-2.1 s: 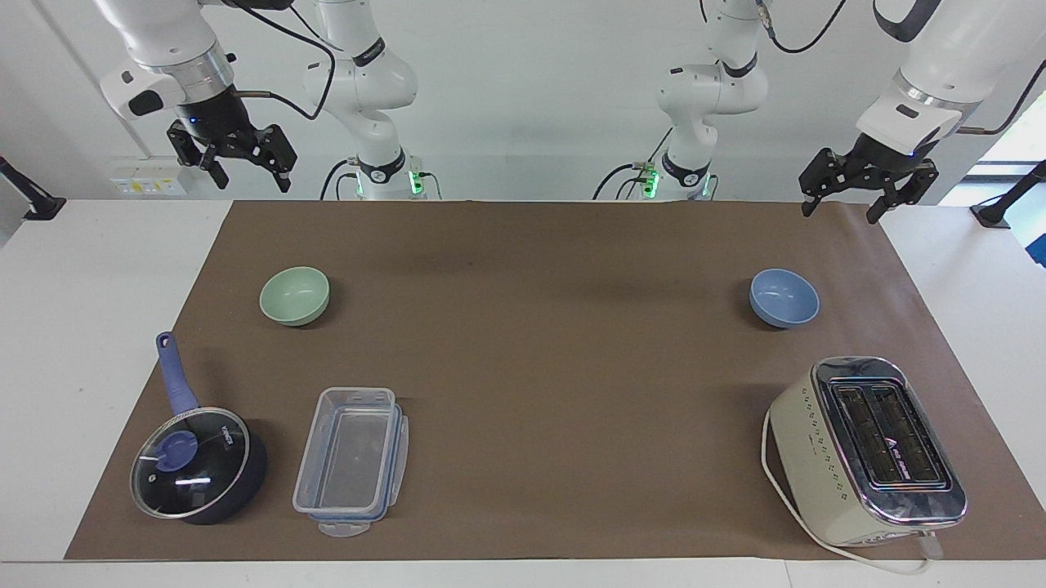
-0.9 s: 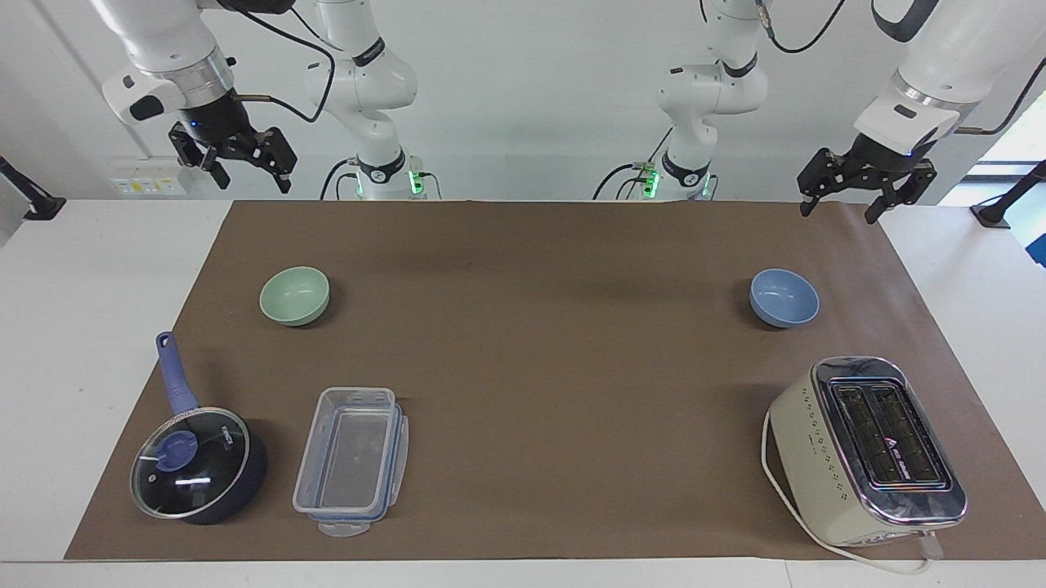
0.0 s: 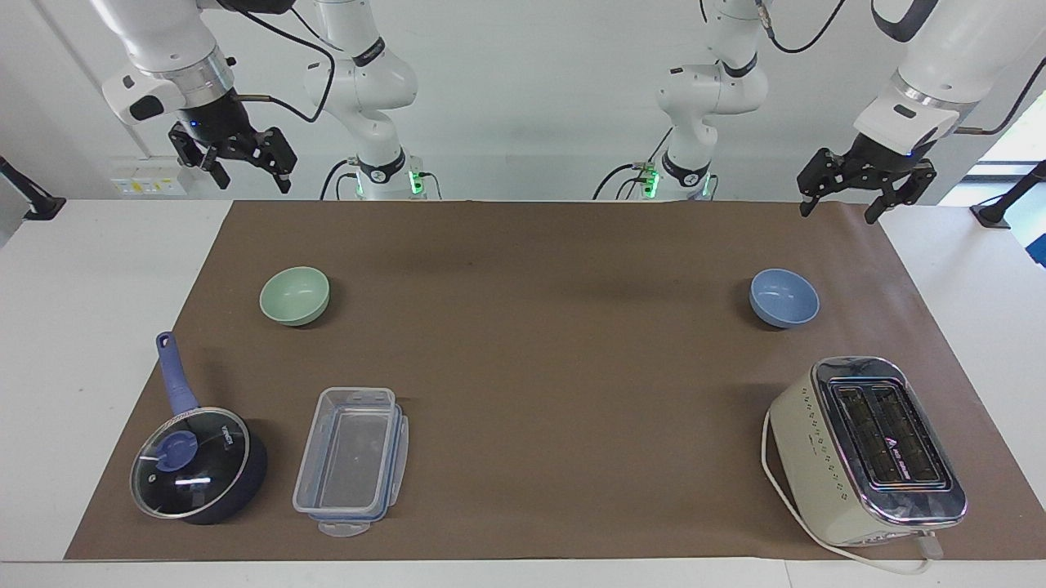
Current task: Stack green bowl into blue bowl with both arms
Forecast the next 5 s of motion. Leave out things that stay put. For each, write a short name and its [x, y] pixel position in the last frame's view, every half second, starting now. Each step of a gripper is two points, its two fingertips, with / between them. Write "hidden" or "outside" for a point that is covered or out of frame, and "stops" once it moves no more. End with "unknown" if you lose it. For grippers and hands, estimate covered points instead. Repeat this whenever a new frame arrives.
blue bowl: [784, 299] [784, 299] [784, 299] [784, 299] [784, 299] [784, 299] [784, 299] [784, 299] [786, 300] [778, 298] [745, 291]
robot's left gripper: [809, 212]/[869, 218] [808, 213]/[868, 219] [809, 212]/[868, 218] [817, 224]/[875, 231] [831, 250]/[882, 260] [822, 271]/[866, 283] [810, 291]/[849, 302] [800, 303]/[830, 312] [806, 312]/[810, 313] [804, 313]/[805, 313] [777, 303]/[779, 304]

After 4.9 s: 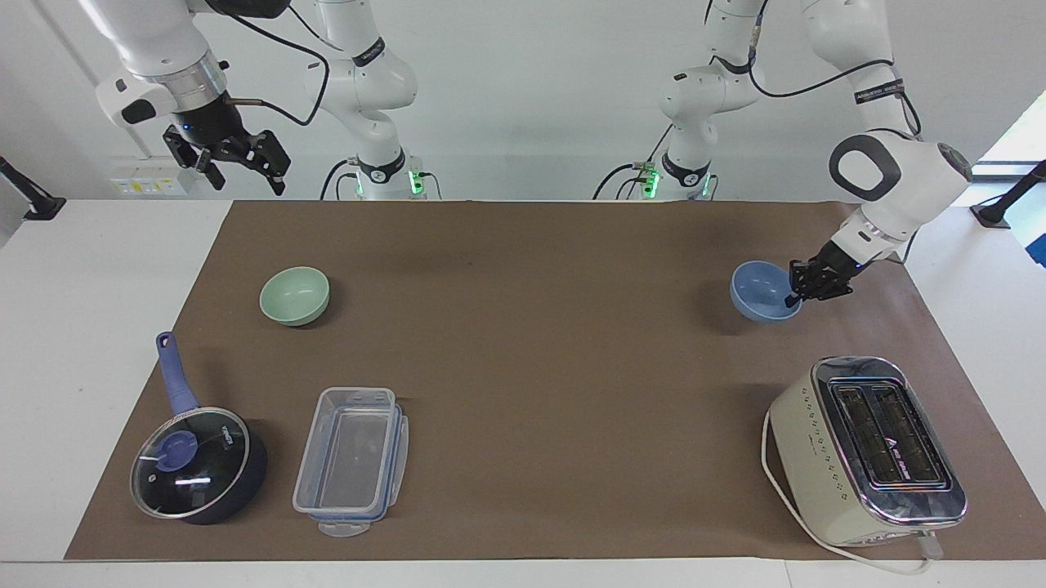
blue bowl: [767, 291] [689, 291] [607, 299] [555, 303] stops
robot's left gripper: [792, 307]/[794, 307] [714, 303]/[716, 303] [625, 305]/[626, 305] [577, 307]/[579, 307] [573, 310]/[583, 310] [567, 310]/[601, 311] [649, 309]/[694, 313] [759, 279]/[813, 287] [816, 223]/[878, 231] [815, 201]/[878, 211] [806, 195]/[868, 205]
robot's right gripper: [223, 185]/[279, 190] [223, 186]/[279, 191] [224, 186]/[279, 191] [225, 187]/[280, 192] [225, 187]/[281, 192] [224, 188]/[280, 193] [231, 212]/[286, 215] [256, 289]/[306, 285] [239, 307]/[285, 298] [247, 309]/[291, 299] [268, 313]/[283, 309]

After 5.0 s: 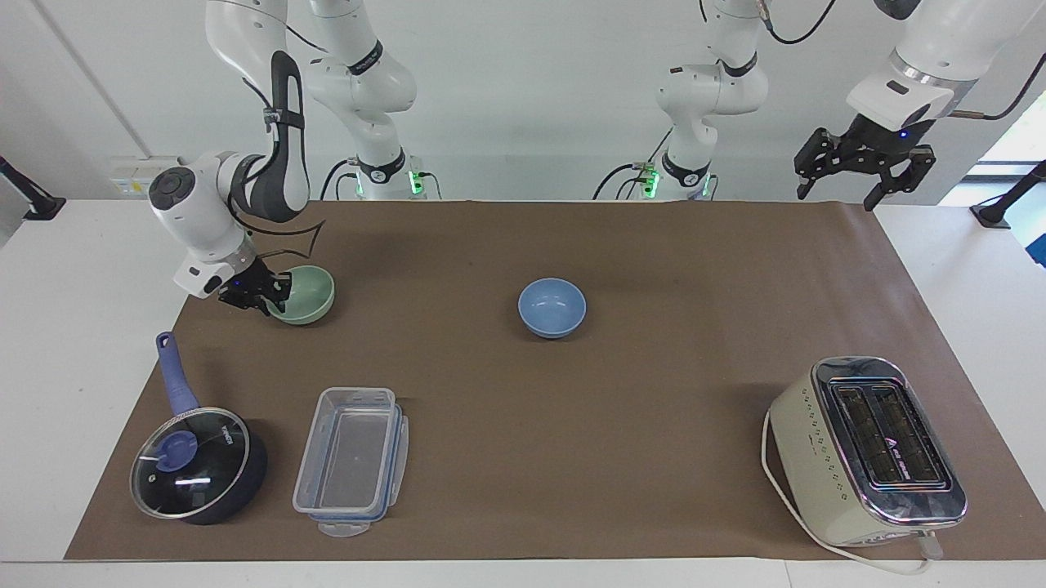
green bowl: [301, 296] [307, 299] [326, 289] [399, 283] [495, 277] [543, 283] [554, 289] stops
robot's right gripper: [268, 313]/[283, 309] [270, 310]/[273, 309] [286, 303]/[289, 302] [362, 295]/[365, 294] [460, 283]/[463, 283] [507, 289]/[509, 289] [520, 296]/[523, 296] stops

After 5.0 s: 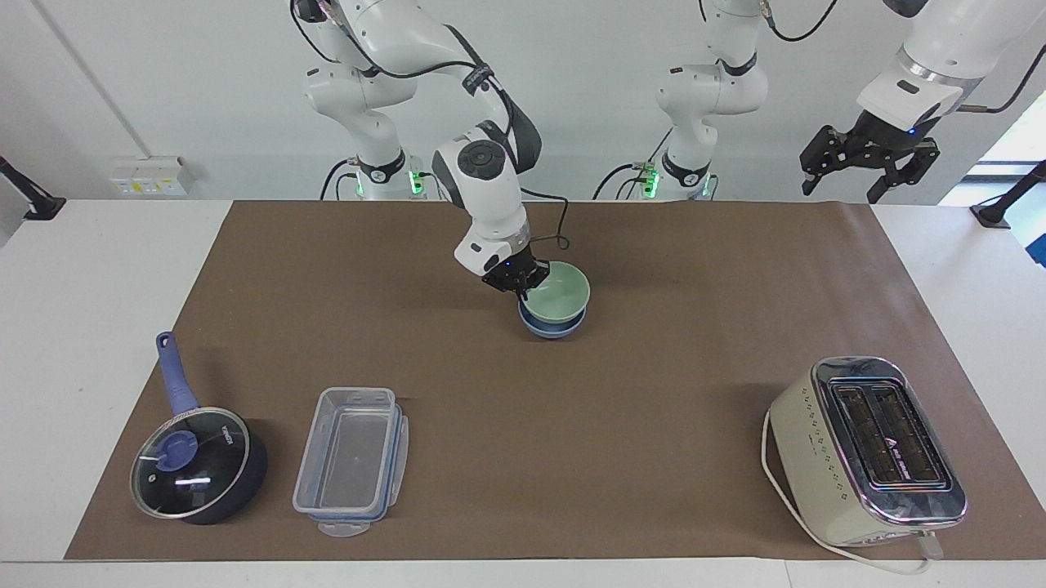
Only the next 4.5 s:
robot's right gripper: [522, 298]/[524, 298] [520, 299]/[523, 299] [517, 300]/[527, 299] [483, 302]/[527, 299] [431, 289]/[481, 290] [363, 245]/[416, 252] [264, 208]/[320, 215] [227, 192]/[283, 200] stops

